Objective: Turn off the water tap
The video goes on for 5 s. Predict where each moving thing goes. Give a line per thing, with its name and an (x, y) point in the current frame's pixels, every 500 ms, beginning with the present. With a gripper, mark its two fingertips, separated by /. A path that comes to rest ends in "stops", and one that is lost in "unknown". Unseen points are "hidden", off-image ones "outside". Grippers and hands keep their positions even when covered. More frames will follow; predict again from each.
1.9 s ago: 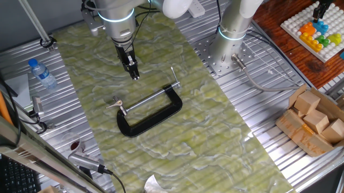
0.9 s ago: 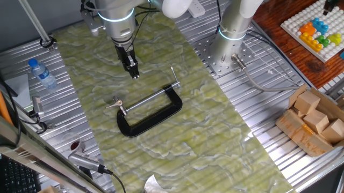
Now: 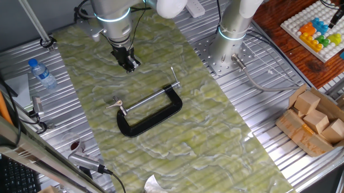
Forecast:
gripper: (131, 72)/(131, 72) (123, 78)/(123, 78) (118, 87)/(114, 86) (117, 93)/(110, 93) (117, 93)/(110, 94) (117, 93)/(110, 94) (117, 93)/(110, 94) (118, 97)/(109, 97) (115, 100)/(113, 100) (114, 102)/(114, 102) (113, 106)/(113, 106)

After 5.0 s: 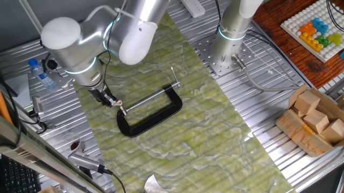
gripper: (113, 106)/(113, 106) (113, 107)/(113, 107) (113, 108)/(113, 108) (113, 109)/(113, 109) (112, 108)/(112, 108) (111, 106)/(111, 106) (112, 104)/(112, 104) (113, 101)/(113, 101) (114, 99)/(114, 99) (114, 97)/(114, 97) (112, 97)/(112, 97)

